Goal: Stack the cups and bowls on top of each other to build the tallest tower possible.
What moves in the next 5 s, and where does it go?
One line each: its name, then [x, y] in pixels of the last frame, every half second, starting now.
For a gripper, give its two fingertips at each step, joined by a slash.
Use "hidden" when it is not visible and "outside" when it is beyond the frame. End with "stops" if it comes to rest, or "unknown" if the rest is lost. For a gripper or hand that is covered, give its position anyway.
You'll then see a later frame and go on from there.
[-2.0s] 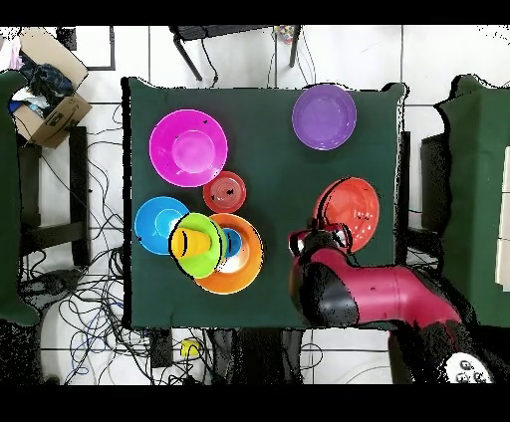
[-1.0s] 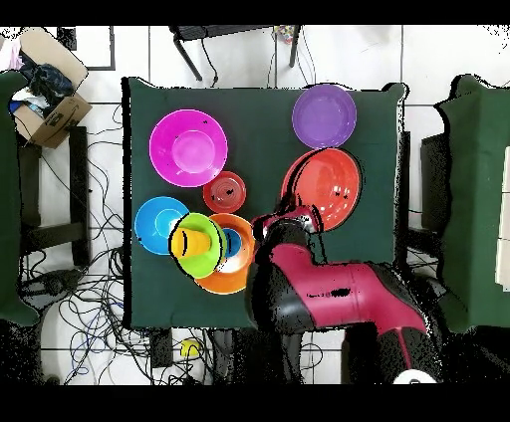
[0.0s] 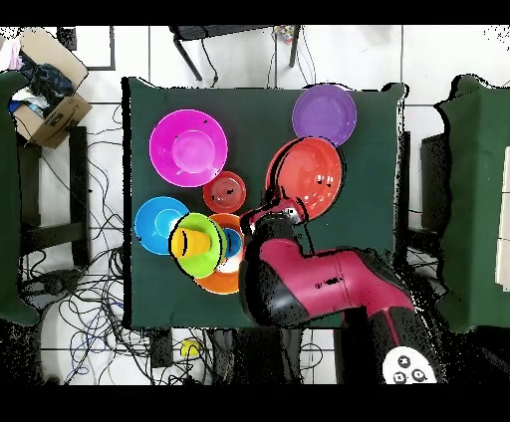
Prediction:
large red bowl: [305, 179] [302, 176] [300, 178] [292, 194] [275, 205] [258, 207] [246, 211] [244, 216] [248, 224] [251, 232] [251, 233]
green bowl: [198, 245] [198, 245] [198, 245] [198, 245] [198, 245] [198, 245] [198, 245] [197, 246] [197, 246] [195, 252] [194, 255]
yellow cup: [191, 243] [191, 243] [191, 243] [191, 243] [191, 243] [191, 243] [191, 244] [190, 245] [190, 244] [187, 249] [185, 252]
gripper: [269, 187]/[269, 187] [269, 184]/[269, 184] [269, 190]/[269, 190] [255, 206]/[255, 206] [242, 213]/[242, 213] [222, 216]/[222, 216] [213, 222]/[213, 222] [214, 228]/[214, 228] [220, 236]/[220, 236] [223, 246]/[223, 246] [221, 243]/[223, 243]

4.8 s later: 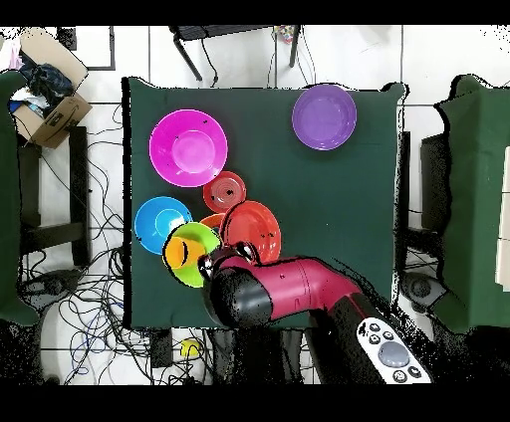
large red bowl: [251, 234] [250, 232] [250, 235] [251, 234] [251, 233] [264, 195] [276, 170] [274, 176] [279, 182] hidden hidden
gripper: [222, 245]/[222, 245] [217, 245]/[229, 240] [219, 239]/[236, 233] [221, 236]/[238, 230] [222, 232]/[239, 227] [220, 230]/[238, 225] [229, 223]/[247, 219] [245, 202]/[265, 199] [258, 164]/[278, 161] [260, 137]/[280, 133] [249, 138]/[267, 133]

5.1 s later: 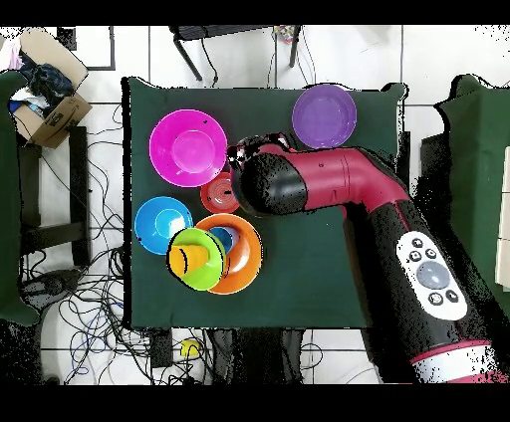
gripper: [248, 142]/[266, 136] [260, 149]/[276, 143] [252, 158]/[266, 148] [232, 152]/[244, 138] [229, 133]/[240, 119] [231, 132]/[242, 118] [232, 135]/[243, 122] [238, 144]/[248, 131] [235, 163]/[245, 151] [223, 178]/[231, 166] [216, 182]/[225, 169]

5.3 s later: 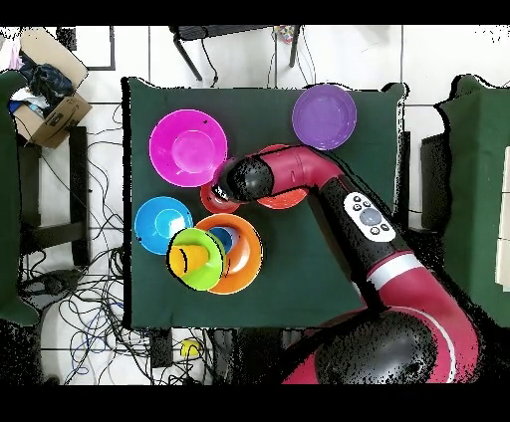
small red bowl: [222, 193] [222, 193] [224, 195] [226, 199] [225, 199] [223, 199] [230, 196] [253, 190] [266, 191] [258, 203] [260, 230]
green bowl: [197, 259] [197, 259] [197, 259] [197, 259] [197, 259] [197, 259] [201, 262] [203, 266] stops
yellow cup: [189, 260] [189, 260] [189, 260] [189, 260] [189, 260] [189, 260] [191, 261] [195, 269] stops
blue cup: [218, 241] [218, 241] [218, 241] [218, 241] [218, 241] [218, 241] [221, 246] [223, 249] stops
gripper: [221, 184]/[229, 172] [228, 188]/[236, 176] [228, 185]/[237, 174] [223, 190]/[231, 178] [223, 191]/[231, 179] [229, 183]/[230, 183] [239, 181]/[239, 181] [270, 170]/[270, 170] [286, 172]/[286, 172] [276, 182]/[276, 182] [276, 209]/[276, 209]

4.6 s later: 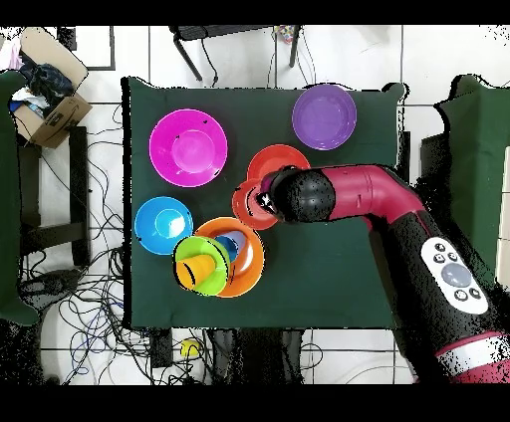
small red bowl: [257, 204] [261, 232] [251, 241] [245, 246] [242, 249] [241, 249] [244, 248] [247, 245] [247, 243] [245, 238] [243, 235]
gripper: [276, 181]/[276, 181] [276, 207]/[276, 207] [269, 222]/[269, 222] [255, 226]/[255, 226] [253, 228]/[253, 228] [252, 230]/[252, 230] [253, 229]/[253, 229] [259, 227]/[259, 227] [259, 226]/[259, 226] [260, 224]/[260, 224] [254, 221]/[258, 216]

